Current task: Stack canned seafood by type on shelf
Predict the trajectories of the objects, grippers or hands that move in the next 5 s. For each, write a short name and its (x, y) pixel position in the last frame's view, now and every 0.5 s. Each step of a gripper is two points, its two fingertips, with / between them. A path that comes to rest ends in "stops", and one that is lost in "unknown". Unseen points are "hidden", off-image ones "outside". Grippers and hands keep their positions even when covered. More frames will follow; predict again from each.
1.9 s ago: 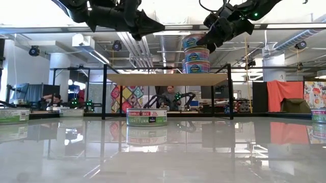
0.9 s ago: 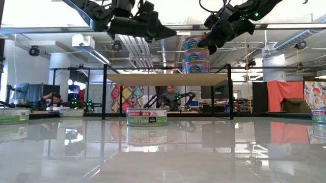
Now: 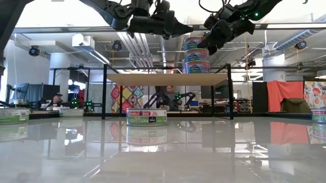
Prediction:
robot's left gripper: (193, 30)/(193, 30) (199, 34)/(199, 34) (201, 43)/(201, 43) (196, 43)/(196, 43) (198, 43)/(198, 43) (193, 22)/(193, 22) (185, 4)/(185, 4) outside (105, 59)/(104, 59) (101, 106)/(90, 103) (115, 124)/(98, 124)
robot's right gripper: (197, 48)/(193, 55) (197, 49)/(193, 56) (198, 49)/(194, 56) (198, 49)/(194, 57) (206, 45)/(201, 54) (213, 33)/(209, 42) (215, 10)/(204, 23) outside/(200, 15) (175, 49)/(181, 69) (164, 108)/(177, 110) (176, 118)/(187, 114)

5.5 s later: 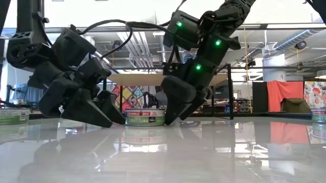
green Bumble Bee tuna can: (145, 117) (144, 117) (137, 117) (134, 117) (135, 117) (135, 117) (135, 115) (133, 90) (135, 34) (140, 53) (143, 67)
robot's left gripper: (123, 129)/(111, 134) (116, 125)/(106, 130) (129, 125)/(119, 131) (132, 125)/(123, 129) (132, 124)/(121, 128) (135, 125)/(124, 129) (140, 124)/(129, 127) (135, 103)/(125, 100) (140, 39)/(135, 33) (141, 59)/(143, 59) (143, 73)/(144, 72)
robot's right gripper: (168, 128)/(182, 123) (169, 124)/(182, 119) (159, 123)/(174, 119) (151, 123)/(167, 121) (165, 126)/(178, 121) (152, 116)/(166, 115) (145, 120)/(160, 118) (156, 83)/(169, 88) (160, 44)/(172, 56) (174, 39)/(183, 53) (191, 39)/(198, 55)

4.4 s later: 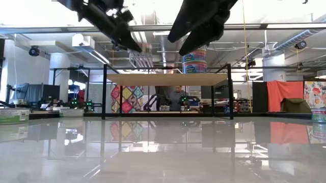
green Bumble Bee tuna can: (140, 50) (142, 64) (144, 75) stops
robot's left gripper: (139, 53)/(141, 52) (143, 70)/(144, 69) (141, 77)/(142, 76) (137, 80)/(138, 79) (137, 80)/(138, 79) (137, 79)/(138, 79) (137, 80)/(137, 79) (137, 79)/(138, 79) (139, 79)/(139, 78) (140, 78)/(141, 77) (141, 77)/(142, 76)
robot's right gripper: (171, 40)/(181, 54) (191, 39)/(198, 55) (195, 42)/(199, 55) (148, 4)/(154, 5) (146, 27)/(153, 24) (145, 45)/(152, 42) (151, 53)/(156, 54) (148, 55)/(151, 57) (145, 64)/(145, 64) (145, 67)/(145, 67) (145, 70)/(146, 70)

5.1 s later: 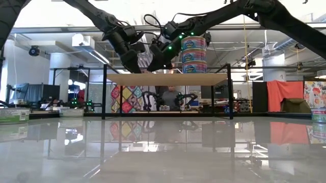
robot's left gripper: (141, 77)/(142, 76) (141, 78)/(141, 77) (140, 78)/(141, 78) (140, 77)/(142, 77) (144, 80)/(146, 80) (144, 80)/(147, 79) (146, 79)/(148, 77) (147, 78)/(149, 75) (146, 80)/(149, 78) (146, 80)/(149, 78) (144, 79)/(147, 76)

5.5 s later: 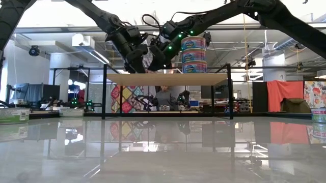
green Bumble Bee tuna can: (146, 75) (147, 75) (151, 71) (154, 73) (155, 74) (156, 73) (153, 71) (152, 70) stops
robot's left gripper: (142, 79)/(145, 77) (143, 79)/(146, 76) (148, 75)/(151, 72) (151, 78)/(154, 74) (153, 78)/(156, 74) (155, 77)/(158, 74) (151, 77)/(153, 72) (149, 74)/(151, 70) (149, 72)/(152, 68) stops
robot's right gripper: (149, 74)/(149, 75) (149, 73)/(149, 73) (148, 68)/(148, 68) (150, 70)/(150, 70) (152, 72)/(153, 72) (153, 69)/(153, 69) (153, 70)/(153, 70) (158, 67)/(158, 67) (159, 68)/(159, 69) (158, 68)/(158, 68) (155, 63)/(155, 63)

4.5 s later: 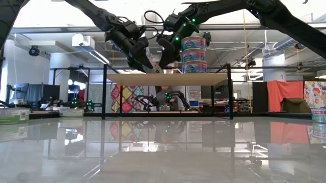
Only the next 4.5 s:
green Bumble Bee tuna can: (153, 69) (153, 68) (153, 68) (154, 69) (156, 72) (159, 75) stops
robot's left gripper: (149, 72)/(152, 68) (150, 72)/(153, 67) (150, 71)/(153, 67) (149, 73)/(151, 68) (148, 74)/(151, 69) (148, 71)/(150, 66) (151, 66)/(154, 62) (159, 65)/(160, 64) (161, 72)/(161, 72) (147, 71)/(147, 71)
robot's right gripper: (158, 68)/(158, 68) (155, 63)/(155, 63) (146, 54)/(146, 54) (146, 58)/(146, 58) (147, 59)/(147, 59) (148, 60)/(148, 60) (152, 48)/(153, 48) (168, 27)/(168, 27) (169, 27)/(169, 27) (171, 29)/(171, 29)

